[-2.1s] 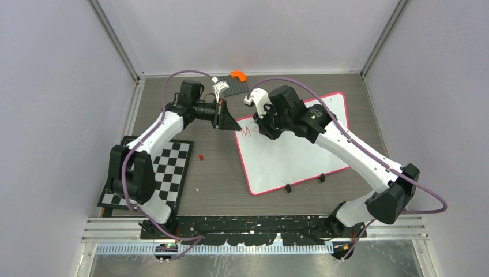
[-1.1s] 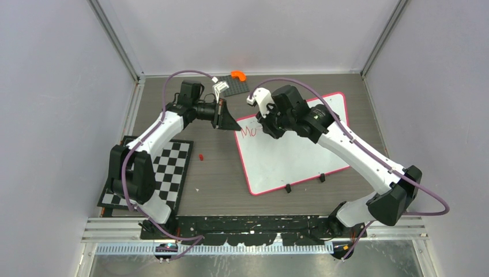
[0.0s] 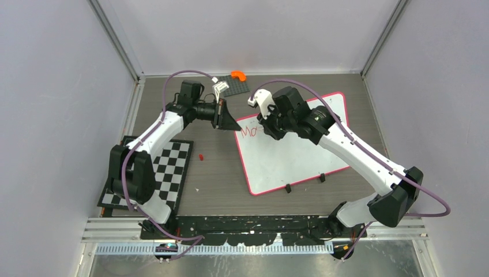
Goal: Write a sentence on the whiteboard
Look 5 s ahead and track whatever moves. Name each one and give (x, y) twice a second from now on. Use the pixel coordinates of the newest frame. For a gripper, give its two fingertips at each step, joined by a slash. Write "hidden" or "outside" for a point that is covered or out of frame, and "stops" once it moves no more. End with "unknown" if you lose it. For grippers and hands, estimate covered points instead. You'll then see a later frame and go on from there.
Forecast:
red marker: (264, 129) (267, 128) (269, 126) (272, 129) (273, 129) (274, 127) (272, 126) (275, 130) (278, 131) (284, 129) (290, 125)
robot's right gripper: (267, 131)/(269, 129) (270, 135)/(272, 132) (271, 127)/(273, 125) (274, 131)/(275, 129) (276, 130)/(277, 128) (276, 128)/(278, 126) (274, 129)/(276, 127) (276, 135)/(278, 133) (280, 134)/(281, 132) (290, 129)/(292, 127) (290, 126)/(291, 125)

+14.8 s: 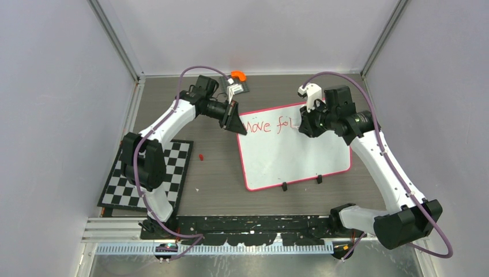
red marker: (300, 129) (300, 124) (303, 126) (305, 124) (304, 122) (305, 125) (306, 123) (309, 125) (310, 124) stops
robot's right gripper: (301, 129)/(303, 128) (302, 126)/(304, 124) (304, 127)/(306, 125) (306, 125)/(308, 124) (305, 123)/(307, 122) (306, 126)/(309, 125) (307, 123)/(309, 122) (310, 125)/(312, 124) (310, 122)/(313, 120) stops

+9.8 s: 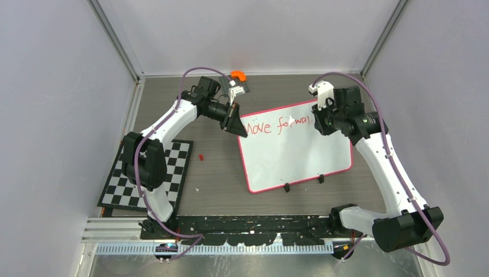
red marker: (316, 125) (317, 121) (319, 119) (320, 118) (321, 118) (319, 118) (319, 122) (321, 117) (322, 110) (322, 113) (322, 119)
robot's right gripper: (317, 126)/(319, 125) (317, 122)/(319, 121) (319, 121)/(322, 119) (323, 121)/(326, 120) (322, 118)/(324, 117) (320, 118)/(322, 117) (320, 123)/(323, 122) (323, 119)/(326, 117) (323, 110)/(325, 109) (323, 114)/(325, 113) (323, 122)/(325, 120)

